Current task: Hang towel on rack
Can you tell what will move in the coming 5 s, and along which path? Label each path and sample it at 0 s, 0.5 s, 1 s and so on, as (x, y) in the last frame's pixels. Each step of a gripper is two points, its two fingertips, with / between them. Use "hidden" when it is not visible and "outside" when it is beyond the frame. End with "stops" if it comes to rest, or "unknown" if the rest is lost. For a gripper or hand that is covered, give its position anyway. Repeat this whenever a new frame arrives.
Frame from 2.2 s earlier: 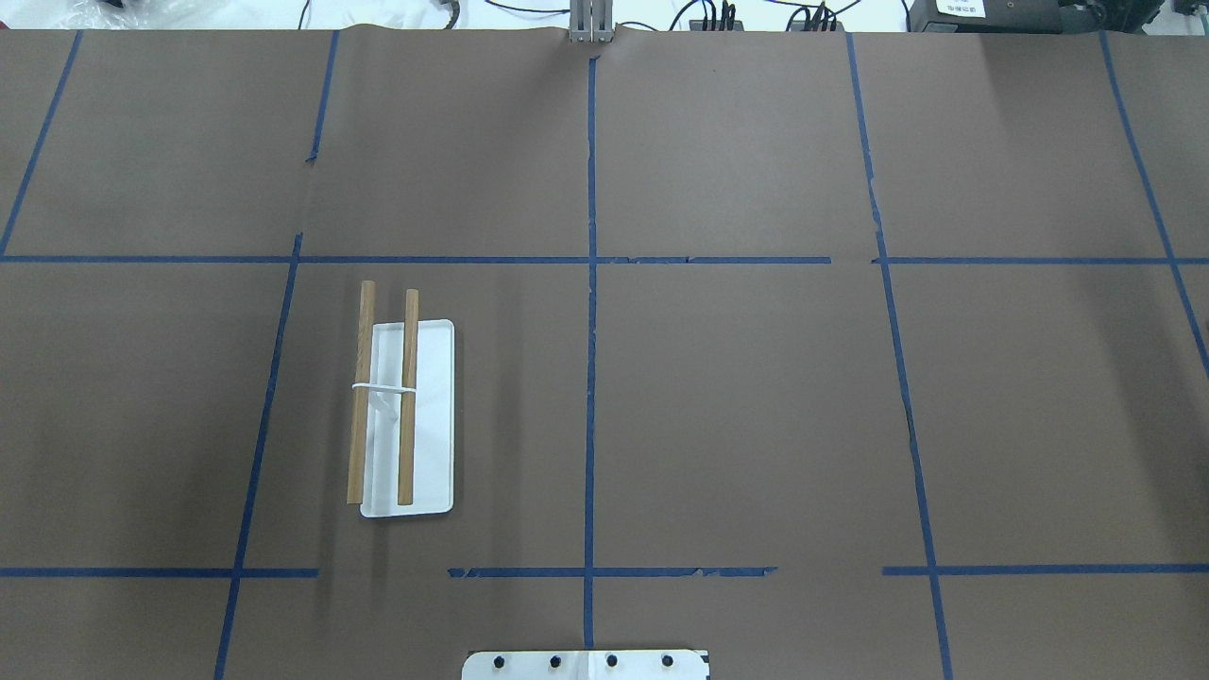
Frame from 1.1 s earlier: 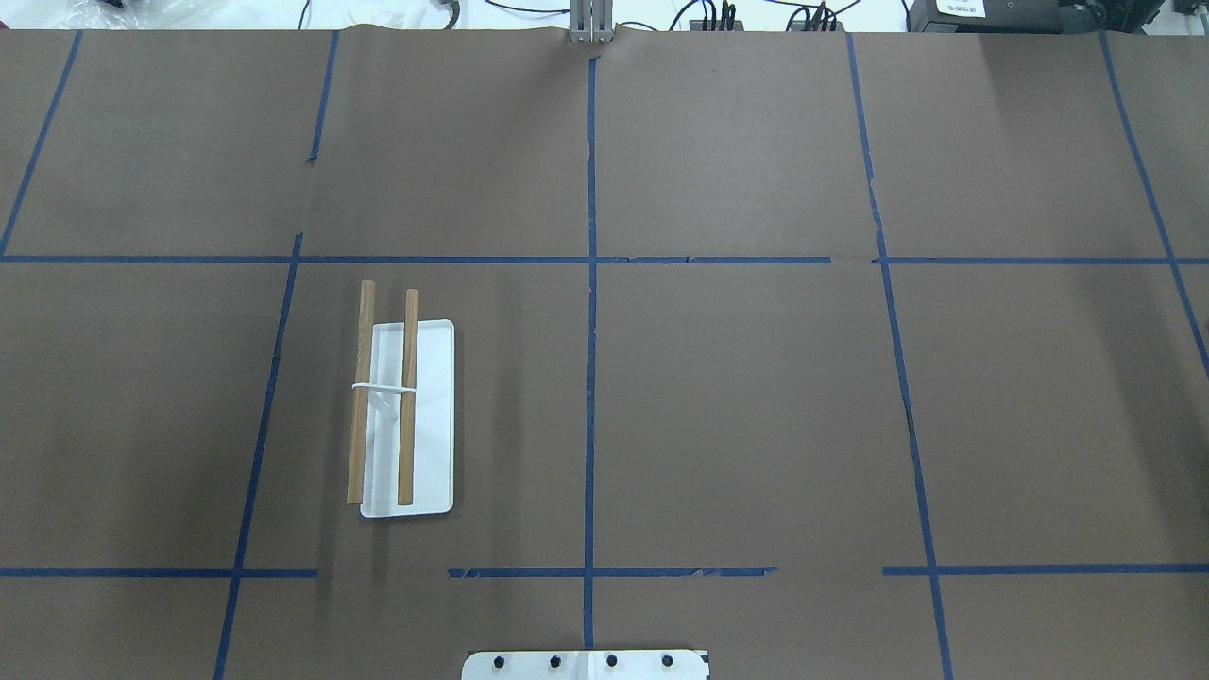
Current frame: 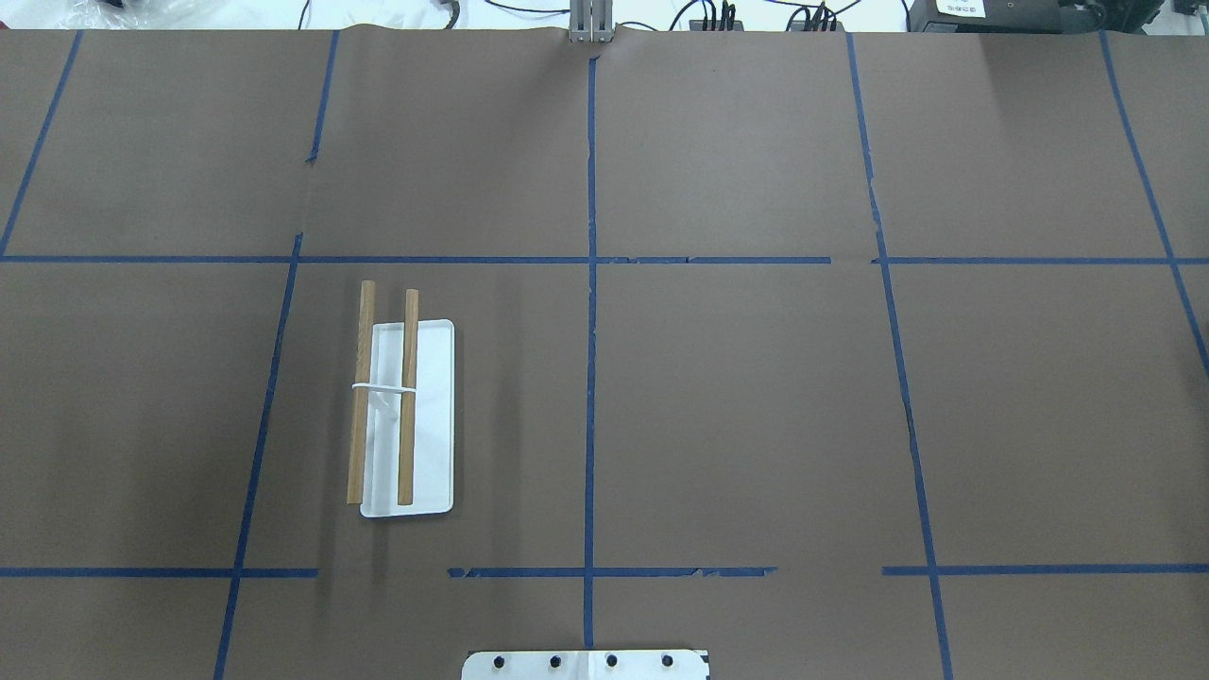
purple towel: hidden hidden hidden hidden hidden hidden (1202, 305) (1198, 221) (1188, 104) (1066, 94) (860, 111)
robot's left gripper: outside outside outside outside outside outside outside outside outside outside outside/(35, 56)
robot's right gripper: outside outside outside outside outside outside outside outside outside (1097, 62)/(1103, 60) (881, 69)/(888, 68)

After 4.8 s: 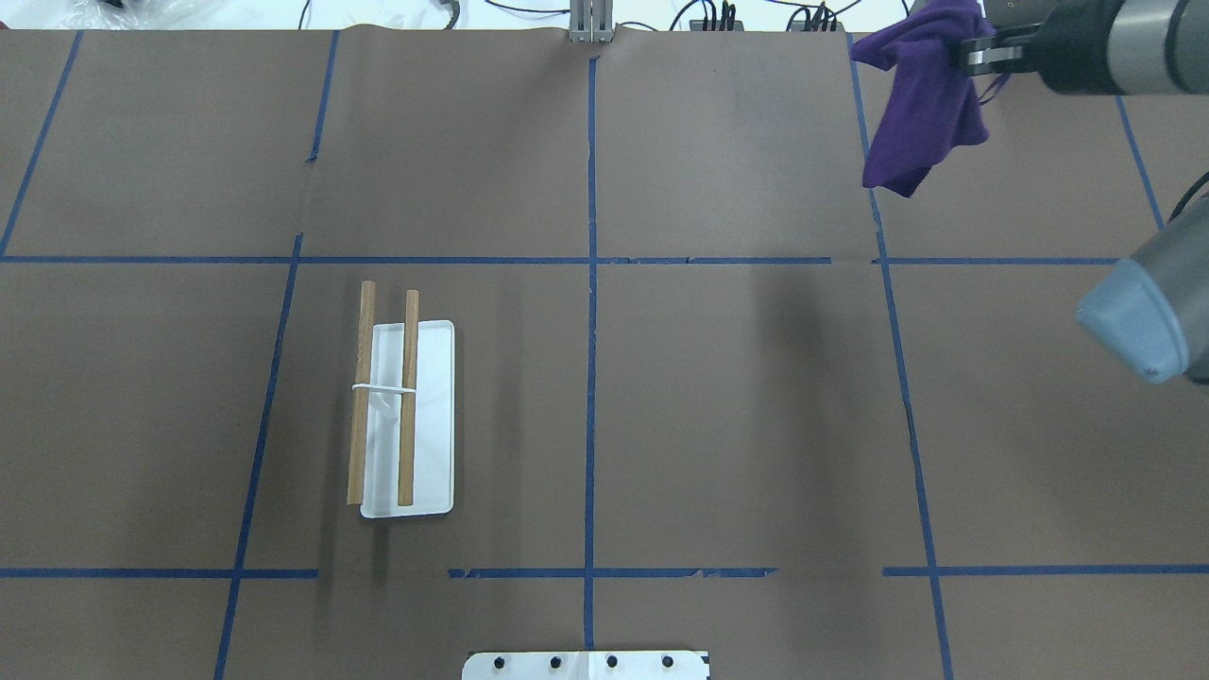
purple towel: (924, 91) (731, 152) (619, 207) (569, 248) (562, 259) (557, 266) (557, 270) (556, 275) (539, 259) (563, 271) (594, 265)
robot's left gripper: outside (163, 86)/(183, 21) (354, 150)/(374, 66) (479, 224)/(510, 139) (518, 246)/(552, 157) (531, 242)/(562, 162) (550, 225)/(565, 190) (550, 203)/(551, 200) (552, 198)/(554, 194) (560, 188)/(561, 183) (585, 164)/(586, 160)
robot's right gripper: (950, 57)/(956, 56) (742, 113)/(748, 113) (627, 174)/(634, 174) (585, 227)/(592, 227) (581, 237)/(588, 236) (578, 243)/(585, 243) (576, 245)/(583, 244) (572, 243)/(582, 242) (549, 255)/(627, 248) (666, 282)/(750, 267) (887, 225)/(959, 213)

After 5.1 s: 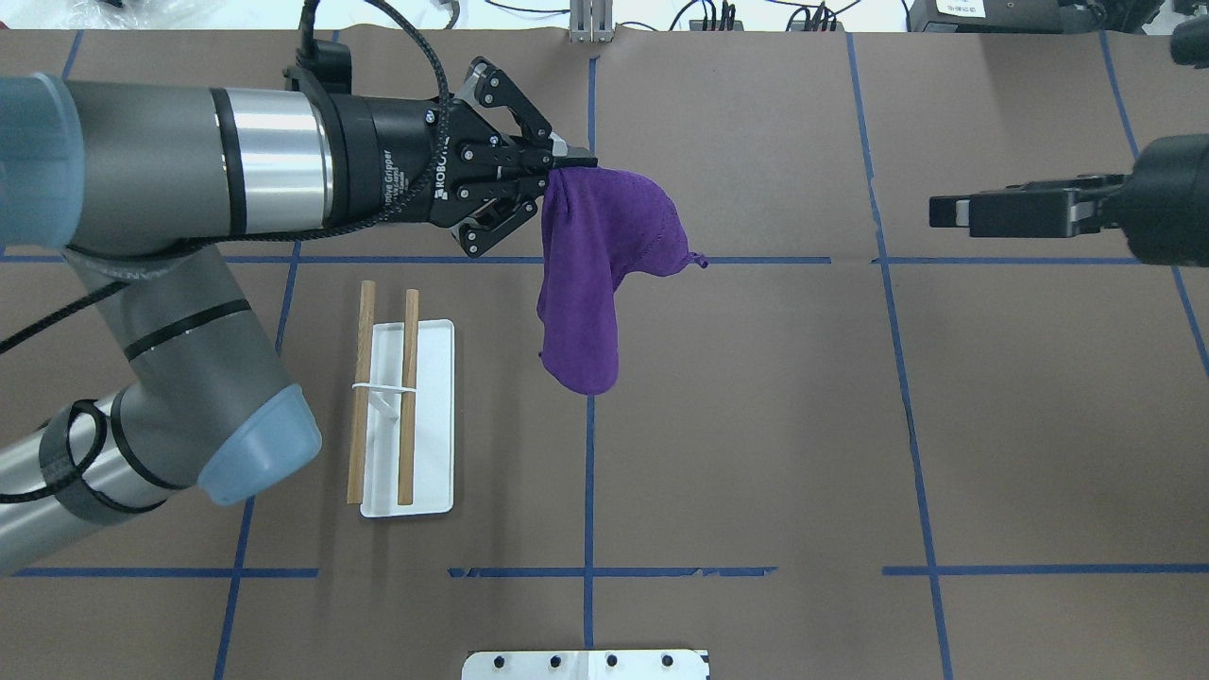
purple towel: (601, 263) (582, 273) (531, 306) (473, 336) (417, 357) (379, 373) (376, 375) (380, 378) (397, 385) stops
robot's left gripper: (593, 166)/(594, 162) (588, 185)/(590, 181) (535, 234)/(537, 231) (444, 293)/(447, 290) (337, 316)/(340, 314) (307, 329)/(309, 327) (285, 339)/(287, 337) (273, 346)/(284, 339) (238, 363)/(304, 329) (189, 318)/(269, 296) (116, 276)/(203, 277)
robot's right gripper: (932, 212)/(1002, 200) (1029, 210)/(1105, 200) (1113, 261)/(1197, 233) (1165, 280)/outside (1175, 283)/outside (1173, 284)/outside (1173, 282)/outside (1173, 281)/outside (1173, 280)/outside (1175, 283)/outside (1188, 290)/outside

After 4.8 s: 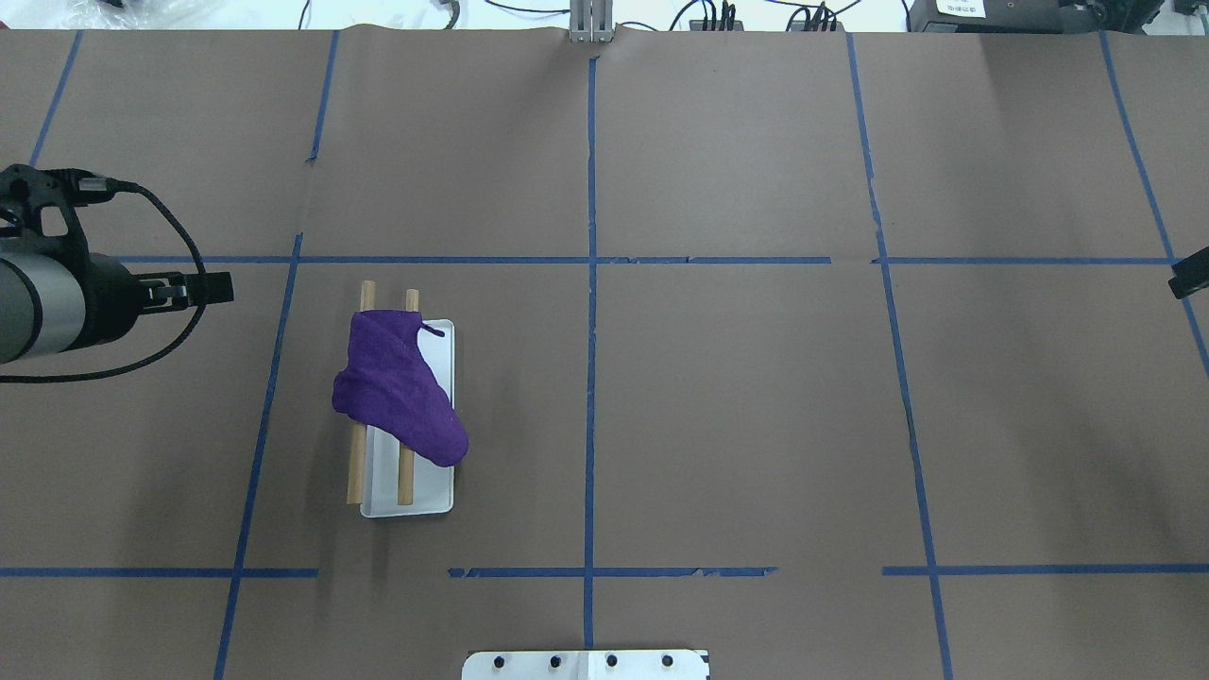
robot's left gripper: (142, 292)/(227, 286) (41, 240)/(129, 255) outside outside outside outside outside outside outside stops
robot's right gripper: (1180, 290)/outside outside outside outside outside outside outside stops

